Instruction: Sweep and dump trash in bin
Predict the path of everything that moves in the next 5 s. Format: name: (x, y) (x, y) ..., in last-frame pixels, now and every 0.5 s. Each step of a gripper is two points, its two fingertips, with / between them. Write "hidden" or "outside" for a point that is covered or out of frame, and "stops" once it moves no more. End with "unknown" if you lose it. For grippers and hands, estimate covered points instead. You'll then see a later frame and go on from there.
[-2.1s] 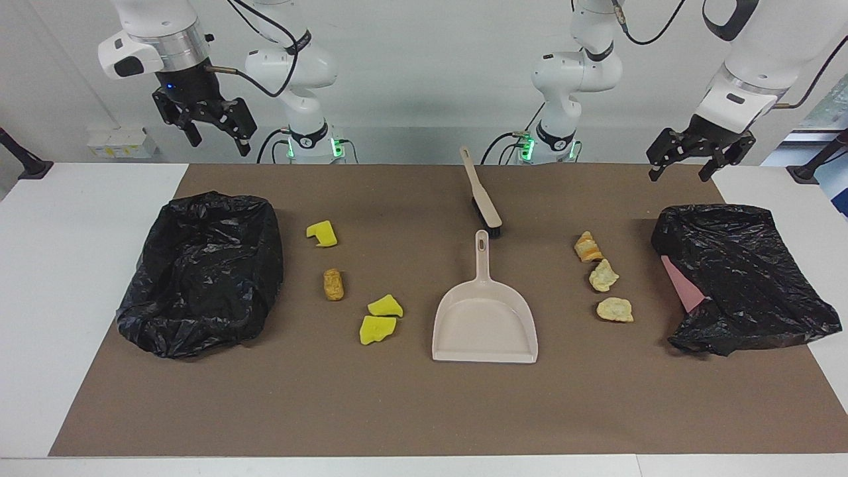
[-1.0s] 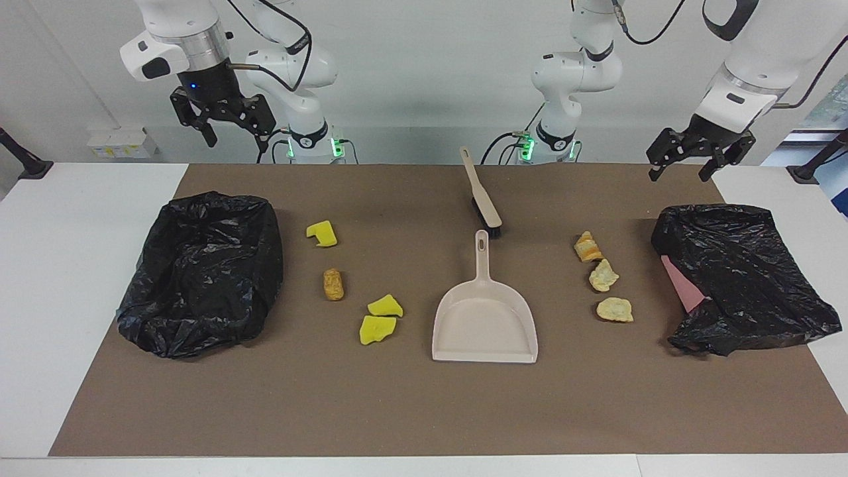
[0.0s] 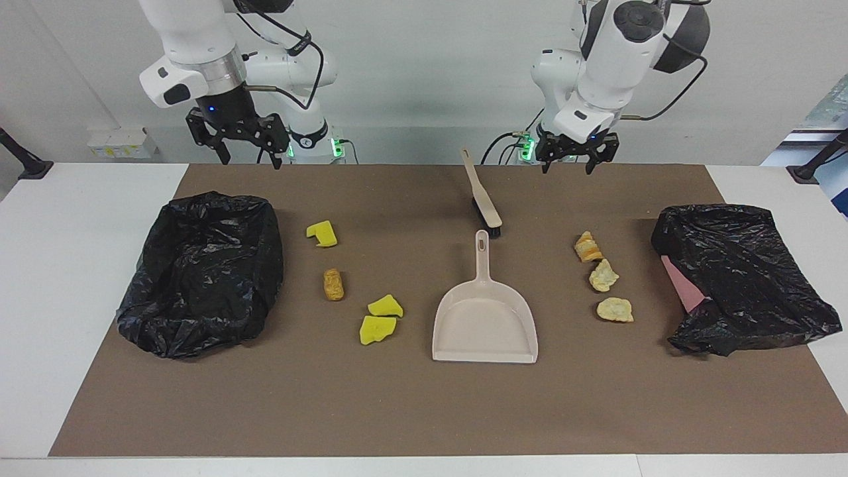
beige dustpan: (485, 315) (485, 315) (485, 315) (485, 315) (485, 315) (485, 315) (485, 317) (490, 318) (492, 305) (482, 292) (478, 281)
beige hand brush: (482, 197) (482, 197) (482, 197) (482, 197) hidden (525, 207) (565, 224) (620, 250) (618, 259) (584, 251) (579, 258)
golden striped pastry piece: (587, 246) (587, 246) (587, 246) (587, 246) (587, 246) (587, 246) (587, 246) (587, 246) (578, 246) (563, 246) (556, 246)
pale bread piece: (603, 276) (603, 276) (603, 276) (603, 276) (603, 276) (603, 276) (603, 276) (603, 276) (592, 277) (573, 278) (560, 287)
robot's left gripper: (542, 171)/(581, 171) (492, 181)/(526, 178) (459, 183)/(489, 180) (461, 182)/(477, 180) (479, 184)/(487, 183) (518, 190)/(526, 188) (565, 206)/(574, 205) (610, 239)/(619, 237) (603, 231)/(612, 229) (551, 233)/(560, 230) (535, 247)/(543, 245)
robot's right gripper: (232, 164)/(279, 168) (311, 211)/(357, 212) (399, 239)/(440, 240) (445, 251)/(483, 252) (460, 260)/(495, 261) (468, 264)/(488, 264) (471, 265)/(484, 265) (466, 263)/(478, 261) (443, 261)/(452, 254) (431, 264)/(436, 254) (427, 259)/(428, 249)

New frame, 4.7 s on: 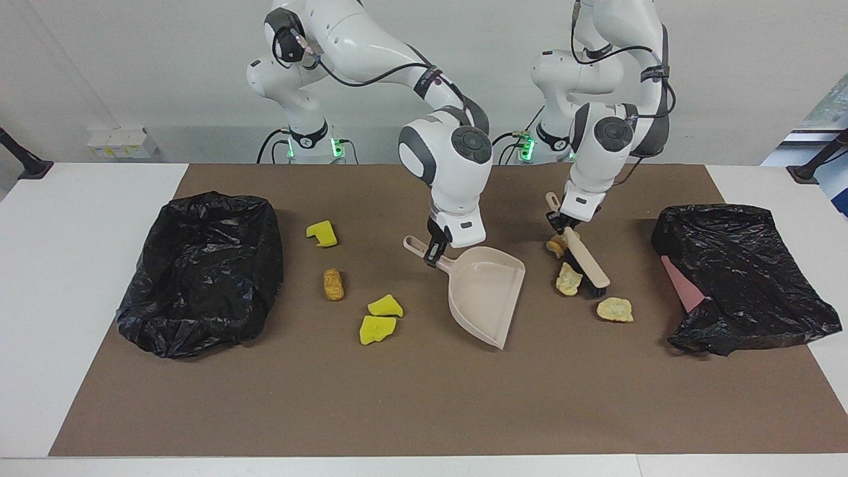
beige dustpan: (481, 289) (476, 274) (474, 263) (476, 260) (476, 259) (477, 258) (478, 258) (478, 257) (478, 255) (478, 254) (482, 262)
beige hand brush: (580, 250) (577, 265) (601, 276) (645, 286) (581, 286) (539, 267) (569, 245) (589, 229) (551, 226) (510, 230) (533, 237)
golden striped pastry piece: (559, 246) (553, 245) (549, 244) (551, 244) (551, 244) (551, 244) (551, 244) (551, 244) (529, 245) (493, 250) (501, 260)
pale bread piece: (568, 280) (554, 293) (543, 298) (541, 293) (510, 285) (482, 272) (484, 266) (482, 264) (480, 262) (471, 264) (473, 272)
pale bread piece: (615, 310) (615, 310) (615, 310) (614, 310) (560, 287) (509, 262) (510, 260) (510, 258) (503, 251) (486, 256) (489, 270)
robot's left gripper: (535, 237)/(543, 235) (553, 252)/(562, 250) (621, 259)/(630, 257) (614, 271)/(624, 270) (549, 263)/(559, 265) (525, 239)/(534, 242) (569, 211)/(579, 211) (571, 201)/(580, 199) (518, 207)/(526, 207) (488, 209)/(496, 209) (518, 220)/(527, 219)

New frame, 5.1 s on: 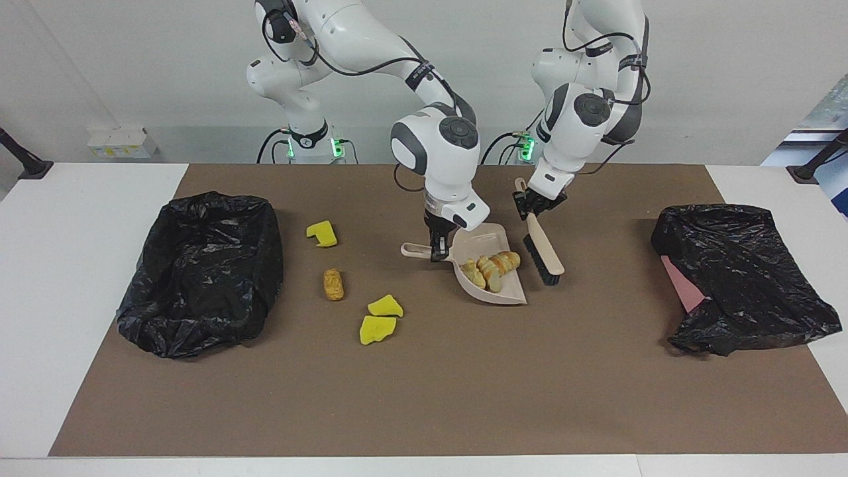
beige dustpan: (482, 264) (445, 260) (408, 256) (334, 247) (298, 248) (256, 238) (236, 236) (204, 234) (199, 239) (191, 233) (183, 223)
beige hand brush: (539, 238) (517, 226) (495, 214) (485, 206) (482, 205) stops
golden striped pastry piece: (504, 262) (469, 259) (434, 256) (359, 249) (322, 250) (277, 242) (256, 241) (223, 242) (218, 250) (223, 257) (231, 264)
pale bread piece: (474, 273) (433, 272) (392, 270) (314, 260) (276, 260) (231, 248) (210, 244) (176, 238) (172, 238) (183, 261) (201, 293)
pale bread piece: (490, 273) (451, 272) (412, 270) (334, 263) (294, 262) (249, 251) (228, 249) (193, 246) (187, 251) (205, 264) (231, 282)
robot's left gripper: (522, 219)/(531, 218) (515, 209)/(523, 209) (481, 194)/(490, 192) (472, 187)/(480, 186) (464, 195)/(491, 192) (497, 216)/(531, 214) (541, 219)/(579, 219) (593, 210)/(635, 212) (615, 198)/(659, 200) (614, 196)/(657, 198) (623, 197)/(666, 198)
robot's right gripper: (435, 260)/(434, 250) (419, 268)/(419, 258) (350, 255)/(352, 244) (257, 239)/(262, 228) (225, 231)/(231, 220) (184, 220)/(192, 209) (159, 215)/(168, 204) (129, 195)/(140, 185) (147, 192)/(159, 184) (138, 179)/(152, 172) (126, 165)/(141, 157)

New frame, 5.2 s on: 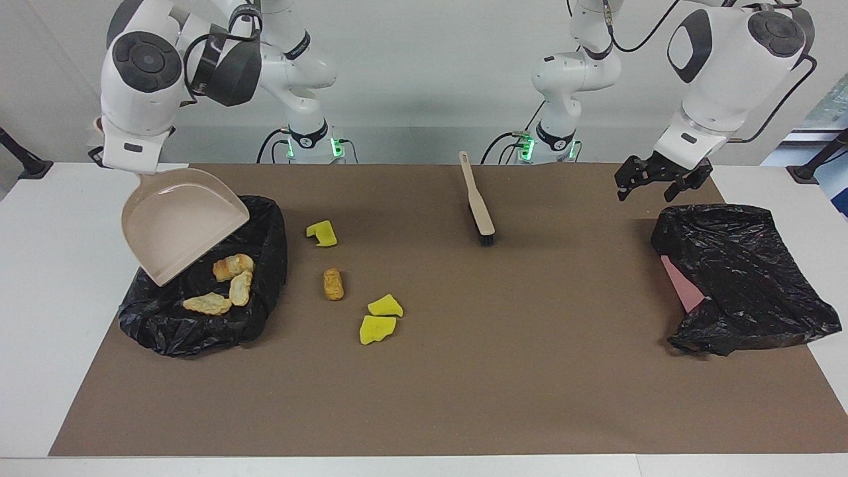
beige dustpan: (180, 220) (226, 228) (328, 256) (405, 290) (457, 309) (485, 323) (492, 328) stops
robot's right gripper: (123, 161)/(138, 154) (175, 167)/(190, 160) (287, 191)/(301, 188) (384, 229)/(398, 227) (453, 254)/(465, 254) (475, 271)/(487, 270) (477, 275)/(489, 275) (464, 280)/(492, 280) (450, 242)/(493, 241) (425, 190)/(467, 190) (445, 167)/(481, 164)

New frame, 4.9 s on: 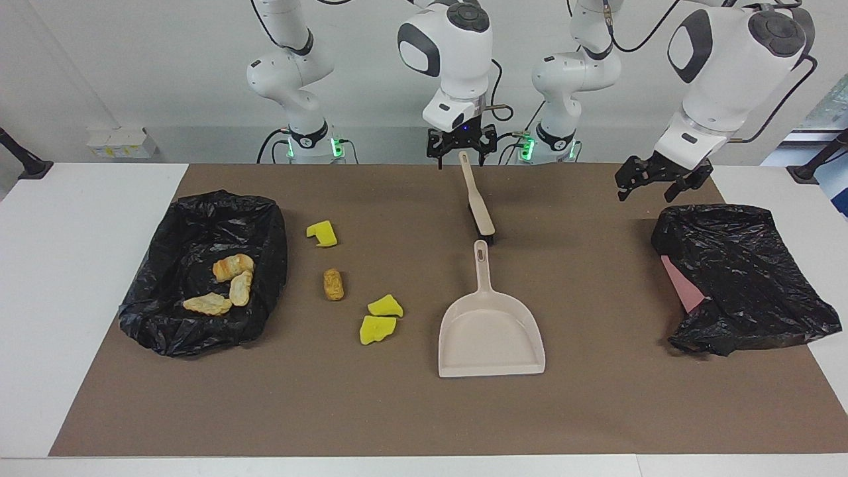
beige hand brush: (478, 203) (478, 203) (478, 203) (478, 202) (478, 200) (459, 194) (408, 192) (360, 194) (336, 192) (321, 200) (321, 220)
robot's left gripper: (623, 197)/(667, 198) (623, 197)/(667, 198) (623, 197)/(667, 198) (623, 197)/(667, 198) (623, 197)/(667, 198) (623, 197)/(667, 198) (599, 201)/(643, 204) (516, 230)/(555, 233) (474, 260)/(511, 262) (472, 263)/(504, 265) (470, 269)/(492, 271)
robot's right gripper: (443, 167)/(480, 164) (457, 171)/(489, 165) (456, 175)/(486, 168) (458, 177)/(481, 172) (466, 175)/(475, 174) (450, 163)/(459, 163) (416, 158)/(425, 160) (378, 161)/(386, 165) (358, 157)/(365, 163) (343, 169)/(350, 175) (339, 189)/(346, 194)

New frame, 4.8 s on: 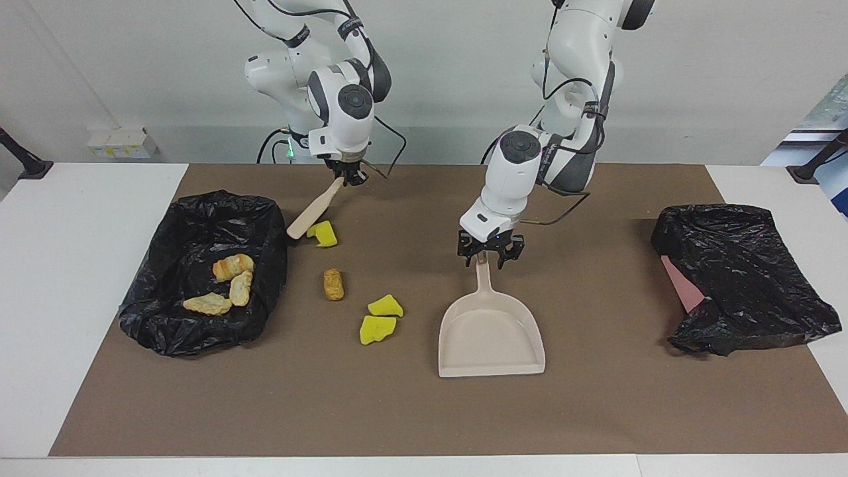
beige dustpan: (490, 330) (493, 332) (495, 333) (497, 330) (496, 330) (511, 336) (533, 337) (519, 307) (487, 282) (469, 276) (463, 277)
beige hand brush: (319, 207) (322, 239) (336, 268) (368, 278) (364, 270) (351, 272) (340, 281) (358, 282) (375, 280) (402, 272) (420, 265)
notched yellow sponge piece: (322, 233) (336, 248) (352, 260) (368, 265) (372, 262) (372, 262) (372, 262) (375, 261) (371, 258) (389, 252) (404, 249)
small brown bread roll: (333, 284) (335, 286) (348, 292) (381, 304) (386, 303) (386, 303) (386, 303) (386, 303) (393, 302) (419, 296) (445, 291)
small yellow sponge wedge: (386, 306) (386, 306) (391, 306) (408, 306) (413, 305) (413, 305) (413, 305) (413, 305) (419, 304) (449, 303) (471, 302)
large yellow sponge piece: (376, 329) (376, 329) (379, 330) (386, 335) (386, 335) (386, 335) (386, 335) (386, 335) (389, 335) (400, 336) (404, 337)
robot's left gripper: (468, 264)/(498, 267) (476, 273)/(488, 274) (503, 269)/(515, 272) (502, 269)/(517, 273) (498, 267)/(519, 273) (520, 273)/(533, 277) (559, 271)/(572, 277) (567, 261)/(575, 271) (544, 246)/(550, 256) (519, 247)/(524, 257) (518, 253)/(522, 262)
robot's right gripper: (339, 179)/(346, 184) (335, 208)/(342, 212) (350, 236)/(359, 240) (380, 239)/(389, 242) (372, 227)/(382, 229) (356, 225)/(367, 227) (338, 238)/(348, 239) (357, 237)/(367, 237) (366, 241)/(376, 241) (405, 230)/(415, 229) (412, 229)/(422, 228)

